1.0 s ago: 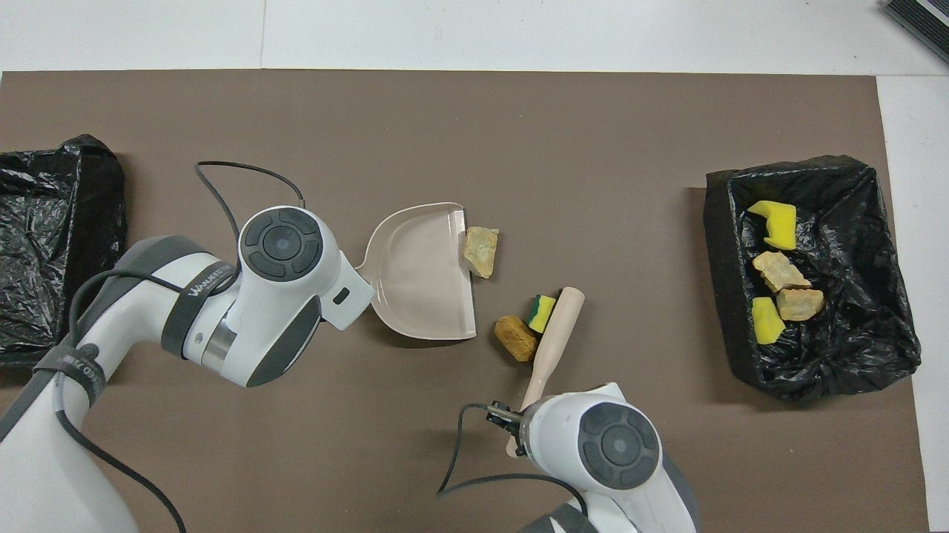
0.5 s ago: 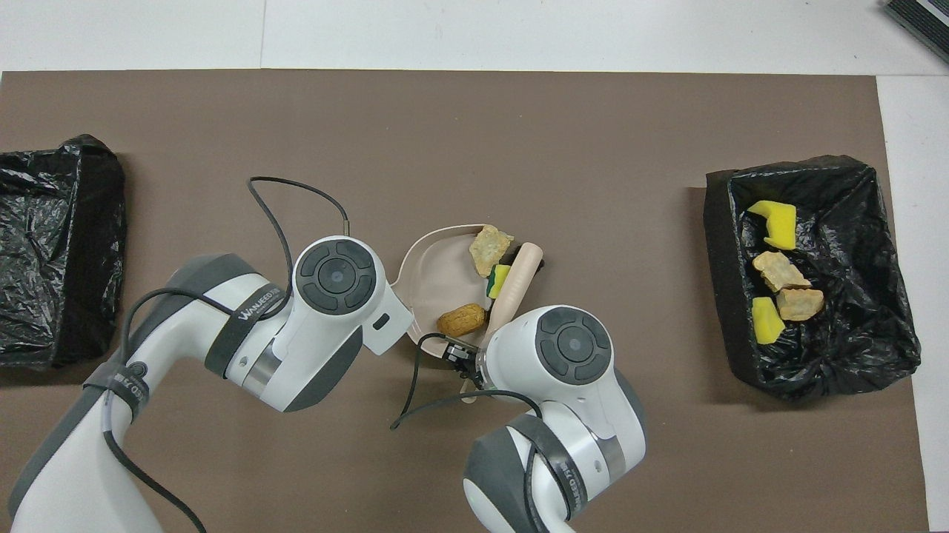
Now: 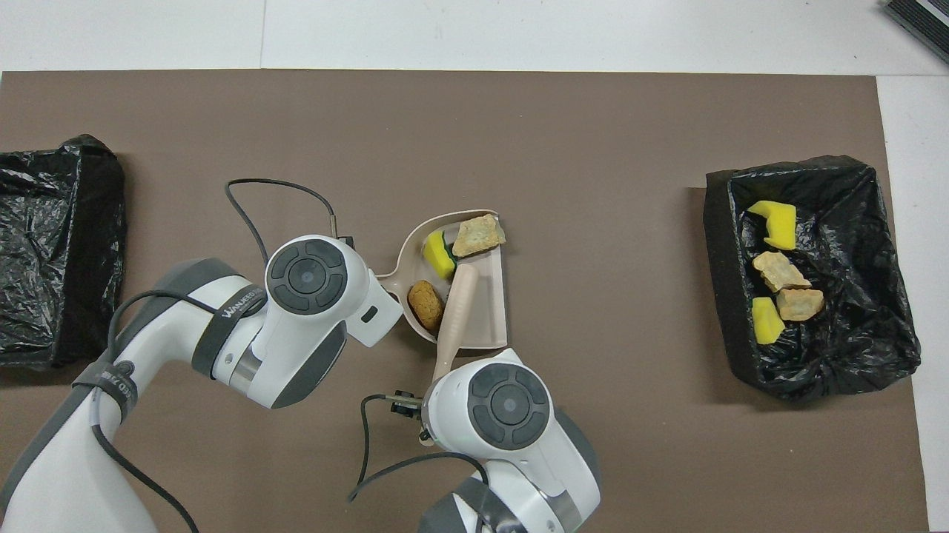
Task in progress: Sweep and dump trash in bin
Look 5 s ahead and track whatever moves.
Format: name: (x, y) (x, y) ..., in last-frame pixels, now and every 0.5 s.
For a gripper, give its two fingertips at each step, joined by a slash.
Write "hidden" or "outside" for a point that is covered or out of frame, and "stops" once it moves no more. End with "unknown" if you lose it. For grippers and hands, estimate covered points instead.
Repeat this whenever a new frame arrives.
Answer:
beige dustpan: (446, 280) (434, 267) (393, 250) (337, 227) (237, 219) (101, 251) (11, 274) (4, 266) hidden (3, 244) (73, 213)
beige hand brush: (448, 348) (448, 336) (464, 340) (467, 369) (421, 412) (395, 419) stops
brown nugget: (426, 305) (415, 292) (378, 276) (319, 255) (219, 249) (82, 279) hidden hidden (23, 240) (32, 239) (34, 238)
yellow-green sponge piece: (439, 253) (430, 242) (390, 229) (332, 207) (235, 197) (105, 224) (10, 253) hidden hidden hidden hidden
pale bread chunk: (477, 235) (466, 222) (425, 202) (369, 179) (277, 167) (152, 197) (40, 224) (10, 210) (15, 187) (18, 181) (19, 179)
robot's left gripper: (350, 293)/(349, 274) (341, 287)/(339, 268) (302, 271)/(299, 252) (229, 247)/(227, 227) (123, 235)/(122, 213) outside outside outside outside outside outside
robot's right gripper: (440, 416)/(423, 412) (452, 410)/(434, 409) (508, 395)/(489, 397) (497, 428)/(478, 431) (433, 481)/(415, 484) (404, 480)/(387, 482) (397, 488)/(380, 489) (401, 477)/(378, 479) (422, 393)/(368, 390) (557, 287)/(484, 277) (742, 198)/(664, 194)

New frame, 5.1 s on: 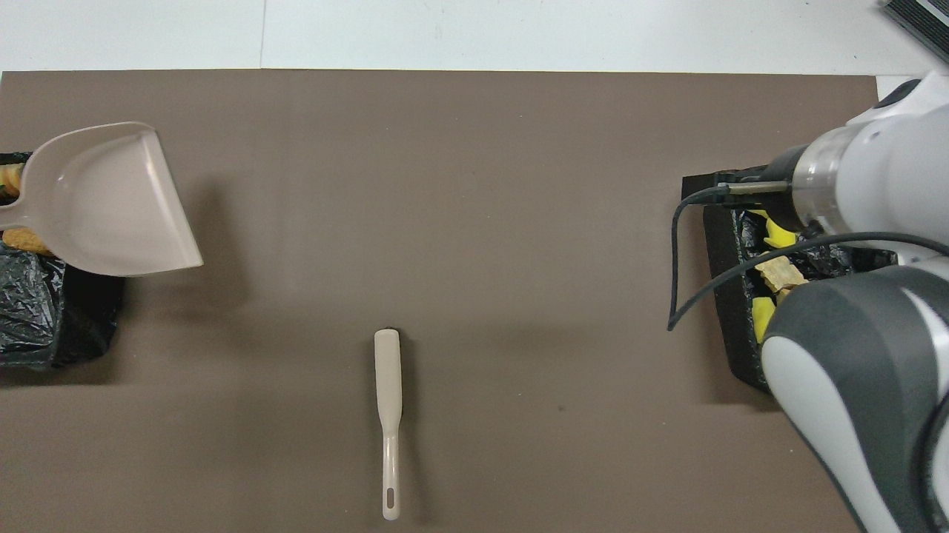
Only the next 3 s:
beige dustpan: (96, 203) (230, 171) (338, 176) (396, 192) (403, 203) stops
robot's left gripper: outside (157, 237)/(140, 222) (323, 242)/(303, 236) (408, 273)/(389, 273) (378, 245)/(320, 254) (233, 208)/(166, 212) (129, 253)/(47, 250)
robot's right gripper: (774, 195)/(694, 193) (845, 202)/(759, 203) (917, 271)/(818, 270) (902, 271)/(809, 270) (886, 265)/(794, 265) (873, 266)/(783, 266) (856, 266)/(769, 267)

